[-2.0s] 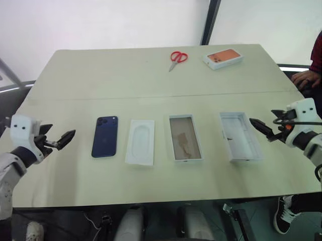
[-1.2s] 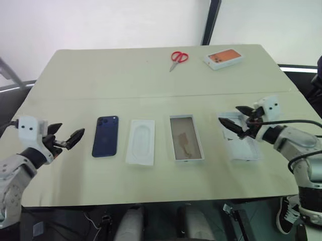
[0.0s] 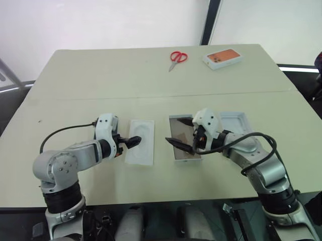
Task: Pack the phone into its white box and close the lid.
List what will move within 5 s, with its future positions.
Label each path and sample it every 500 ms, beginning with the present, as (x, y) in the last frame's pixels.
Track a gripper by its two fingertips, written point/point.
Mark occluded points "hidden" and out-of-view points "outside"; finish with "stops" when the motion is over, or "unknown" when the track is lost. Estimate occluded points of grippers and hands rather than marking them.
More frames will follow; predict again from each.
white insert tray: (140, 142) (144, 140) (138, 128) (138, 119) (140, 112) (150, 119) (159, 128) (159, 130) stops
white box base with brown interior: (186, 138) (186, 138) (184, 138) (178, 139) (161, 132) stops
left gripper: (141, 138)/(127, 140) (135, 135)/(133, 144) (130, 123)/(127, 129) (128, 115)/(126, 119) (130, 108)/(128, 111) (140, 115)/(138, 118) (150, 122)/(148, 125) (149, 125)/(148, 128) (149, 123)/(147, 126) (137, 128)/(128, 127) (118, 138)/(99, 131)
right gripper: (166, 139)/(177, 119) (168, 143)/(179, 123) (180, 157)/(185, 137) (174, 161)/(176, 155) (157, 154)/(158, 150) (163, 152)/(164, 135) (171, 146)/(174, 131) (177, 142)/(181, 129) (176, 141)/(181, 128) (168, 136)/(171, 126) (154, 127)/(155, 125)

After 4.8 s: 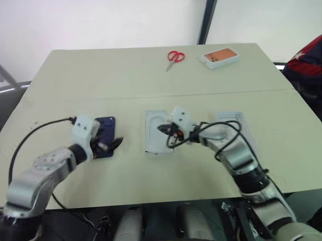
dark blue phone: (105, 137) (105, 137) (105, 137) (105, 137) (106, 136) (108, 135) (107, 133) (106, 133) (109, 130) (142, 122) (158, 122)
left gripper: (123, 138)/(104, 130) (109, 139)/(91, 133) (100, 136)/(89, 137) (104, 134)/(95, 139) (109, 133)/(98, 139) (111, 130)/(102, 137) (112, 135)/(105, 140) (110, 132)/(104, 138) (106, 130)/(103, 134) (138, 122)/(135, 127) (153, 122)/(150, 127)
right gripper: (157, 128)/(158, 126) (149, 125)/(150, 123) (129, 133)/(130, 131) (113, 142)/(114, 140) (113, 143)/(114, 140) (115, 143)/(116, 140) (115, 143)/(116, 140) (115, 143)/(116, 140) (117, 142)/(118, 139) (151, 128)/(152, 126) (177, 131)/(178, 129)

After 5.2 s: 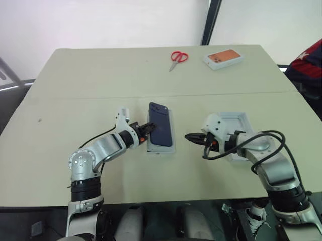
dark blue phone: (160, 125) (162, 127) (160, 131) (160, 131) (160, 131) (172, 131) (196, 139) (197, 141) stops
white box base with brown interior: (160, 132) (160, 132) (160, 132) (160, 132) (160, 132) (172, 133) (196, 140) (198, 142) stops
white box lid with blue phone picture: (240, 136) (240, 136) (240, 136) (240, 136) (240, 136) (244, 139) (244, 139) (243, 138) (242, 137) (240, 135) (234, 131)
left gripper: (155, 125)/(152, 129) (157, 128)/(153, 132) (152, 128)/(148, 132) (132, 136)/(131, 139) (146, 133)/(145, 135) (158, 132)/(157, 135) (182, 139)/(181, 141) (180, 139)/(179, 141) (175, 137)/(174, 139) (172, 144)/(171, 145) (169, 147)/(168, 148)
right gripper: (185, 137)/(186, 135) (187, 136)/(188, 135) (188, 135)/(189, 134) (184, 129)/(186, 128) (174, 131)/(175, 129) (185, 134)/(186, 132) (209, 141)/(210, 139) (213, 140)/(220, 132) (215, 138)/(230, 122) (219, 137)/(227, 130) (219, 135)/(222, 133)

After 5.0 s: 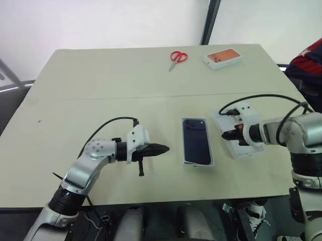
white box lid with blue phone picture: (237, 132) (184, 121) (174, 132) (176, 136) (194, 140) (195, 141) (195, 141) (197, 141) (199, 141) stops
left gripper: (170, 148)/(169, 150) (154, 129)/(153, 131) (155, 129)/(154, 131) (166, 133)/(165, 135) (192, 137)/(191, 139) (163, 126)/(162, 128) (177, 140)/(175, 142) (180, 142)/(179, 143) (182, 140)/(181, 142) (184, 140)/(183, 141) (178, 136)/(177, 137)
right gripper: (221, 136)/(224, 134) (178, 122)/(182, 125) (170, 129)/(175, 131) (182, 121)/(191, 125) (208, 127)/(223, 123) (220, 132)/(226, 124) (215, 135)/(217, 133) (212, 138)/(213, 137) (213, 140)/(214, 138) (215, 142)/(216, 140) (219, 137)/(221, 136)

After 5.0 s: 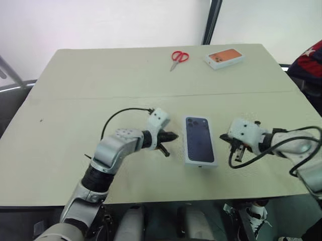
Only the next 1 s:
left gripper: (178, 136)/(177, 137) (193, 129)/(192, 131) (173, 116)/(172, 118)
right gripper: (219, 137)/(221, 136) (207, 158)/(208, 156) (207, 134)/(209, 133)

